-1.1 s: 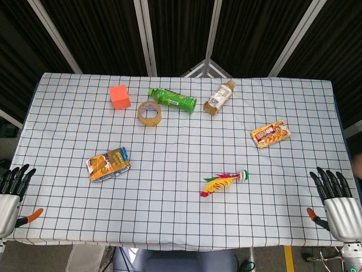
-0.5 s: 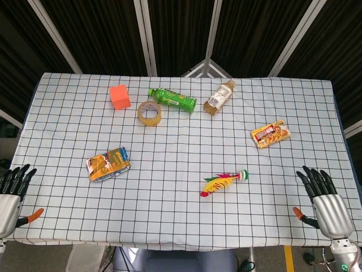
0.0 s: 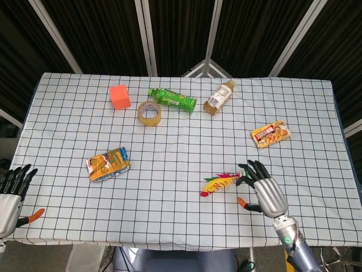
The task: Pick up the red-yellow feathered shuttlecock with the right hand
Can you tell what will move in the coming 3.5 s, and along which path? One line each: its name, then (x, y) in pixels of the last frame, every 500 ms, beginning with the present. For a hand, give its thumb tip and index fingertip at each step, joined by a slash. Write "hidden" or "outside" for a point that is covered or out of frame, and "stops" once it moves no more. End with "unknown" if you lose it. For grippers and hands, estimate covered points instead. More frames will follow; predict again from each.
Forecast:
red-yellow feathered shuttlecock: (224, 182) (224, 182) (224, 182) (224, 182) (225, 179) (229, 172) (236, 169) (243, 171)
right robot hand: (238, 198)/(236, 185) (213, 198)/(212, 188) (206, 194)/(206, 188) (205, 192)/(206, 189) (213, 179)/(214, 177) (227, 162)/(228, 159) (244, 159)/(247, 151) (256, 162)/(260, 135)

